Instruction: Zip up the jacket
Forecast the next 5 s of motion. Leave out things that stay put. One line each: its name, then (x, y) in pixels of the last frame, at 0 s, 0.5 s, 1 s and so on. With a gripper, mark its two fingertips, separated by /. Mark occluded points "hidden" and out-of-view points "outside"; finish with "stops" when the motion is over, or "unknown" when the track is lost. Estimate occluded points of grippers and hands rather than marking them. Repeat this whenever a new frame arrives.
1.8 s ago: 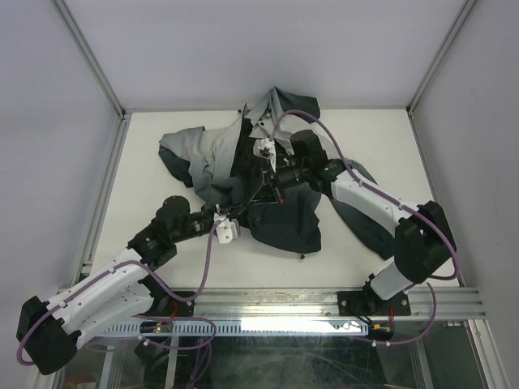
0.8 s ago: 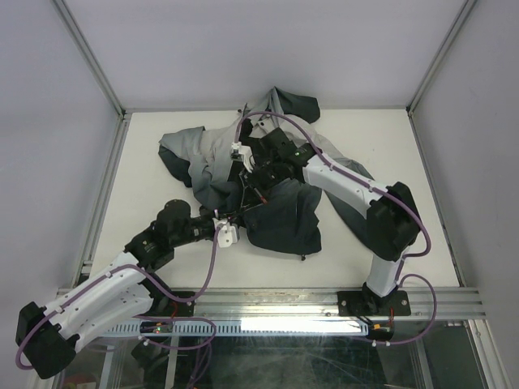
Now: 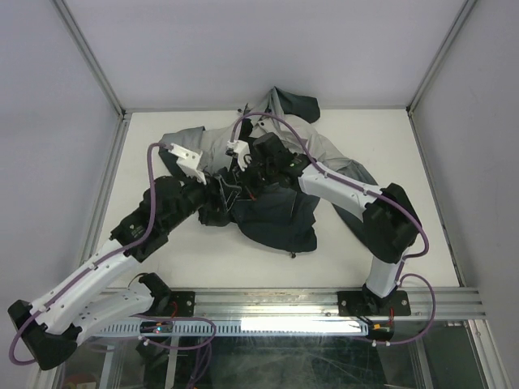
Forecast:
robot's left gripper: (222, 180)/(240, 187) (206, 205)/(221, 193) (211, 220)/(217, 206) (212, 208)/(213, 203) (214, 202)/(214, 201) (212, 204)/(213, 203) (211, 206)/(211, 205) (213, 208)/(214, 207) (214, 200)/(215, 199) (218, 206)/(219, 205) (206, 197)/(207, 197)
robot's right gripper: (234, 198)/(234, 198) (227, 197)/(227, 197) (223, 204)/(223, 204) (219, 209)/(219, 209) (223, 199)/(223, 199) (222, 201)/(222, 201) (218, 207)/(218, 207) (224, 204)/(224, 204) (220, 203)/(220, 203) (246, 184)/(246, 184) (285, 164)/(285, 164)

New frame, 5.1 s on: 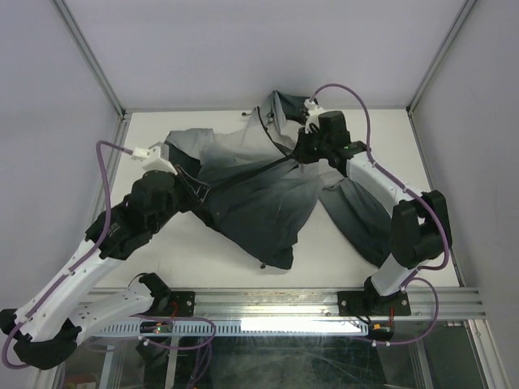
grey gradient hooded jacket: (273, 182) (264, 174) (244, 176) (239, 176) (250, 178) (264, 182) (279, 185) stops
robot's left gripper: (205, 186)/(206, 186) (169, 113)/(170, 113) (171, 145)/(172, 145) (151, 176)/(152, 175) (152, 178)/(153, 177) (155, 148)/(156, 148) (171, 191)/(172, 191) (168, 191)/(169, 190) (164, 190)/(165, 189) stops
robot's right gripper: (293, 155)/(293, 155) (401, 93)/(401, 93) (326, 122)/(333, 121) (263, 138)/(278, 137) (272, 142)/(272, 142) (349, 135)/(350, 136) (327, 178)/(342, 182) (284, 148)/(298, 148) (309, 182)/(324, 183) (314, 196)/(329, 198) (276, 174)/(286, 176)

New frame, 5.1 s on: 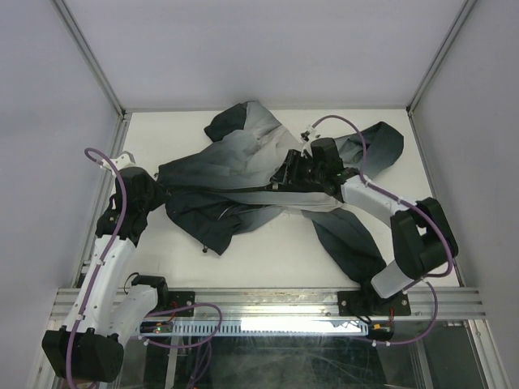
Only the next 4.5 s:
grey gradient hooded jacket: (281, 186) (281, 186) (281, 186) (281, 186) (280, 186) (275, 187) (266, 188) (281, 192) stops
robot's left gripper: (162, 189)/(163, 189) (163, 190)/(164, 189) (163, 190)/(164, 189) (163, 190)/(164, 189) (163, 190)/(164, 189) (144, 155)/(145, 154) (144, 154)/(146, 154) (143, 157)/(156, 150) (92, 145)/(126, 131) (91, 147)/(125, 134)
robot's right gripper: (271, 179)/(280, 182) (265, 183)/(272, 186) (265, 184)/(269, 186) (264, 189)/(266, 190) (265, 191)/(265, 191) (302, 147)/(302, 147) (374, 143)/(374, 143) (396, 145)/(409, 149) (405, 138)/(440, 149) (412, 138)/(448, 150)

